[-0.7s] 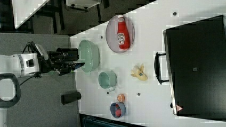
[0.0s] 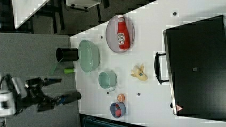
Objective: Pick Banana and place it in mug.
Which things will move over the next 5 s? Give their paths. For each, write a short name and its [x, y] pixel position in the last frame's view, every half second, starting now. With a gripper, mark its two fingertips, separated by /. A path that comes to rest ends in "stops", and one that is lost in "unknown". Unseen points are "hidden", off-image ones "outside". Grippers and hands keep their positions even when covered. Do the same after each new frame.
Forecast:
yellow peeled toy banana: [140, 73] [140, 73] [140, 73] [140, 73] [140, 72] [141, 72] [135, 74] [129, 77] [115, 79] [100, 81] [87, 83]
black robot gripper: [61, 80]/[69, 99] [85, 76]/[94, 90] [109, 72]/[118, 81] [125, 68]/[135, 73] [132, 70]/[139, 74] [138, 71]/[143, 74] [133, 75]/[137, 77] [126, 78]/[131, 80] [112, 81]/[116, 82] [98, 83]/[101, 84] [85, 84]/[88, 86]

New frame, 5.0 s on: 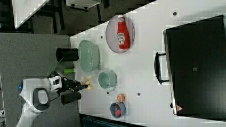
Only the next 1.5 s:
yellow peeled toy banana: [87, 83] [93, 83] [100, 83] [107, 83]
black robot gripper: [84, 85]/[88, 86] [86, 82]/[91, 86] [88, 79]/[93, 85] [90, 76]/[96, 85]

